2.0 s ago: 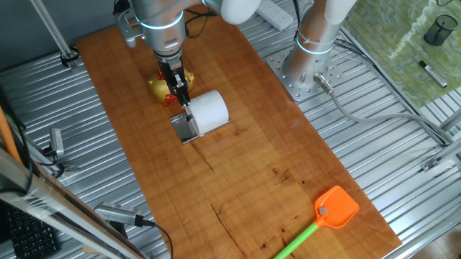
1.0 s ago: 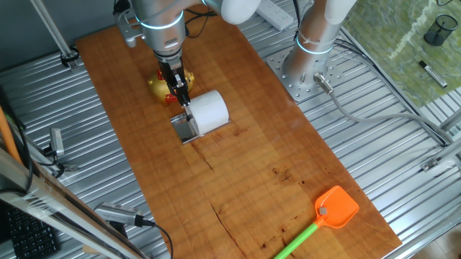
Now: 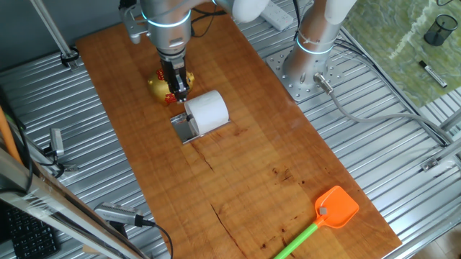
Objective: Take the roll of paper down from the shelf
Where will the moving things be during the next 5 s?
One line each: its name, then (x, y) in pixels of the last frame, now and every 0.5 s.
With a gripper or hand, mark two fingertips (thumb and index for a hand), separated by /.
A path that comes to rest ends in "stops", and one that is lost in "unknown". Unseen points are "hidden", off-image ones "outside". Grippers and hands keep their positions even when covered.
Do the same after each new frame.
gripper: (181, 103)/(174, 87) (177, 96)/(176, 95) (177, 96)/(177, 96) (176, 95)/(176, 95) (175, 96)/(175, 96) (177, 94)/(177, 94) (183, 92)/(183, 92) (184, 93)/(184, 93) (191, 94)/(191, 94) (199, 91)/(199, 91) (202, 91)/(202, 91)

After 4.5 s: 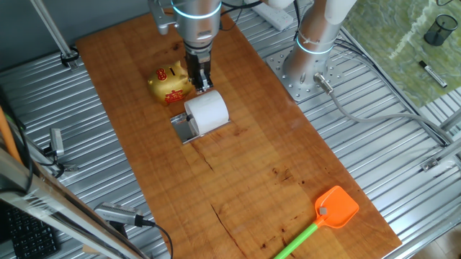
gripper: (199, 91)/(199, 91) (202, 91)/(202, 91) (202, 91)/(202, 91) (202, 91)/(202, 91) (202, 91)/(202, 91) (202, 91)/(202, 91) (205, 91)/(205, 91) (206, 96)/(206, 96) stops

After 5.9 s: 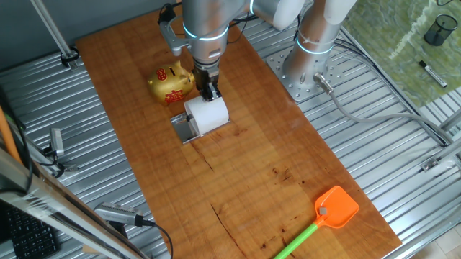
gripper: (206, 100)/(206, 100) (208, 102)/(205, 98) (210, 107)/(202, 93) (213, 110)/(200, 86) (213, 111)/(200, 87) (212, 112)/(199, 89) (211, 115)/(199, 91) (211, 116)/(198, 93) stops

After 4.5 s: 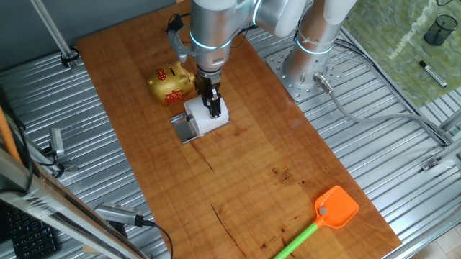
white paper roll: (207, 113) (206, 113) (206, 114) (206, 114) (205, 114) (205, 114) (204, 114) (203, 114) (201, 115) (199, 116) (197, 117)
black and white marker pen: (433, 74) (433, 74) (433, 74) (433, 74) hidden (453, 14) (446, 21) (441, 24) (439, 25) hidden hidden
human hand: outside outside outside (434, 70)/(424, 67) outside outside (454, 9)/(448, 7) (455, 15)/(452, 10) (457, 20)/(455, 12) outside outside
gripper: (213, 117)/(200, 94) (213, 118)/(200, 96) (213, 118)/(201, 95) (211, 117)/(202, 98) (210, 117)/(201, 99) (210, 116)/(201, 98) (209, 117)/(199, 99) (208, 116)/(198, 98) (206, 117)/(196, 99) (205, 118)/(195, 100) (203, 119)/(193, 101)

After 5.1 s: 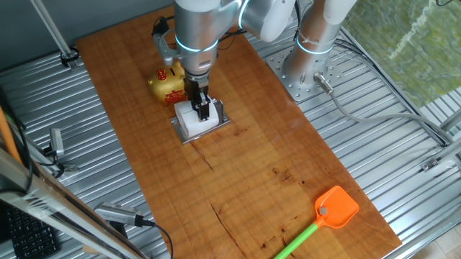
white paper roll: (197, 117) (194, 118) (191, 120) (189, 121) stops
gripper: (202, 120)/(192, 101) (199, 122)/(189, 103) (196, 122)/(186, 104) (194, 123)/(184, 105) (192, 125)/(182, 106) stops

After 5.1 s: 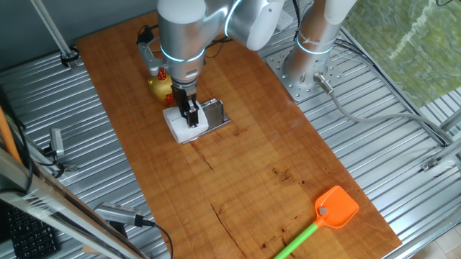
white paper roll: (186, 122) (185, 122) (185, 122) (185, 122) (184, 122) (181, 122) (176, 124) (172, 125) (164, 128) (156, 132) (153, 134)
gripper: (191, 125)/(181, 107) (190, 126)/(181, 107) (190, 126)/(180, 107) (190, 126)/(180, 107) (189, 126)/(180, 107) (185, 127)/(175, 107) (181, 128)/(171, 109) (176, 130)/(166, 111) (168, 133)/(159, 114) (159, 138)/(150, 118) (156, 141)/(147, 121)

